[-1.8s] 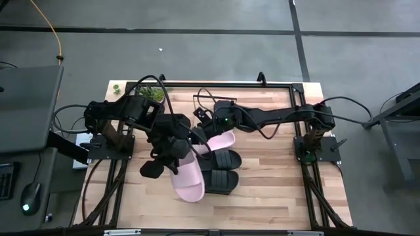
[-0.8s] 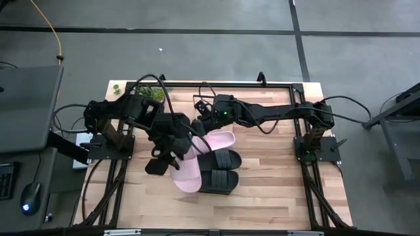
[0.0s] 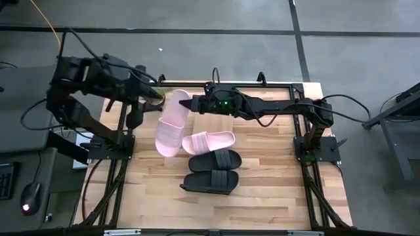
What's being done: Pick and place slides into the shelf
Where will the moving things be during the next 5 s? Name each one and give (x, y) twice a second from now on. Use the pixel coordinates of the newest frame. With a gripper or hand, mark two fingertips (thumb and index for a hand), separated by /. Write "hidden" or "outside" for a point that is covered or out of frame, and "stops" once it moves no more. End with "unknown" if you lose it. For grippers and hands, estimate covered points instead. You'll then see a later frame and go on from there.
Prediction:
pink slide sandal: (172, 123) (170, 120) (175, 122) (188, 121) (212, 117) (224, 113) (227, 111) (227, 112) (220, 113) (213, 117) (211, 117)
robot's left gripper: (162, 100)/(162, 109) (157, 91)/(158, 100) (149, 80)/(151, 89) (145, 78)/(147, 88) (146, 78)/(148, 88) (146, 79)/(148, 90) (152, 81)/(153, 91) (153, 81)/(154, 91) (152, 80)/(154, 90) (152, 80)/(154, 90) (156, 81)/(158, 91)
robot's right gripper: (181, 103)/(182, 103) (183, 100)/(184, 101) (191, 105)/(192, 105) (205, 107)/(206, 107) (232, 104)/(233, 105) (246, 102)/(246, 102) (246, 107)/(247, 108) (247, 108)/(247, 109) (235, 108)/(235, 109) (227, 111)/(228, 112) (230, 110)/(230, 110)

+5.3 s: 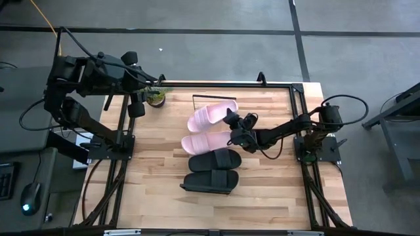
robot's right gripper: (228, 109)/(229, 110) (225, 111)/(226, 111) (222, 113)/(224, 114) (222, 120)/(226, 124) (224, 118)/(231, 122) (229, 129)/(237, 132) (226, 133)/(233, 136) (227, 133)/(235, 135) (226, 137)/(232, 138) (229, 140)/(229, 140) (232, 146)/(232, 146)

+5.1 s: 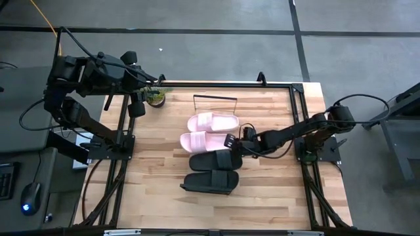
robot's left gripper: (157, 81)/(158, 91) (157, 81)/(158, 91) (157, 81)/(158, 91) (157, 81)/(158, 91) (157, 81)/(158, 91) (152, 79)/(154, 90) (151, 84)/(153, 93) (161, 88)/(162, 97) (164, 86)/(165, 96) (160, 86)/(160, 96) (116, 72)/(115, 82)
robot's right gripper: (232, 146)/(232, 146) (234, 144)/(234, 144) (237, 143)/(237, 143) (236, 142)/(236, 142) (235, 138)/(241, 140) (243, 121)/(249, 122) (252, 115)/(257, 117) (247, 108)/(250, 106) (267, 91)/(268, 87) (278, 83)/(279, 77) (279, 79)/(281, 75)

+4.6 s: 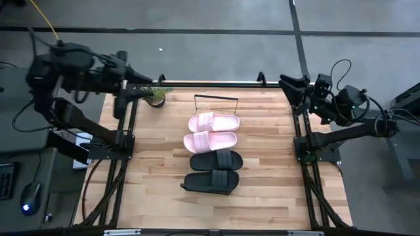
robot's left gripper: (154, 83)/(154, 93) (110, 70)/(109, 80) (141, 94)/(140, 103) (139, 99)/(137, 106) (143, 104)/(143, 111) (151, 112)/(150, 119) (148, 111)/(147, 117) (153, 116)/(153, 122) stops
robot's right gripper: (279, 81)/(280, 76) (279, 79)/(281, 74) (279, 79)/(281, 75) (280, 84)/(282, 80) (295, 87)/(295, 83) (286, 102)/(284, 98) (287, 106)/(284, 101) (283, 107)/(281, 102) (275, 110)/(274, 106) (270, 115)/(269, 110) (266, 120)/(266, 115)

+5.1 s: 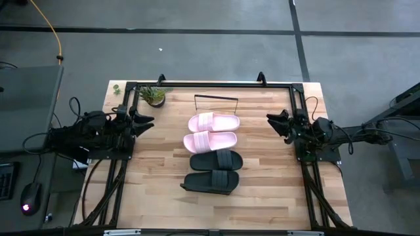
robot's left gripper: (154, 119)/(154, 124) (153, 116)/(153, 123) (159, 121)/(158, 127) (164, 127)/(163, 134) (166, 130)/(165, 137) stops
robot's right gripper: (267, 120)/(266, 116) (266, 131)/(264, 124) (269, 132)/(266, 125) (268, 135)/(265, 128) (261, 144)/(259, 137) (260, 150)/(258, 144) stops

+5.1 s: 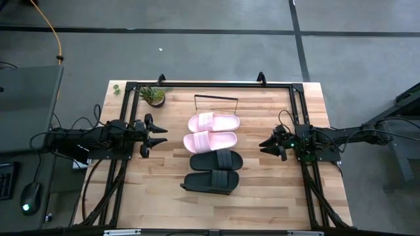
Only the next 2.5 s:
human hand: outside outside outside (0, 217)/(7, 211) (5, 211)/(14, 202) (12, 204)/(23, 191)

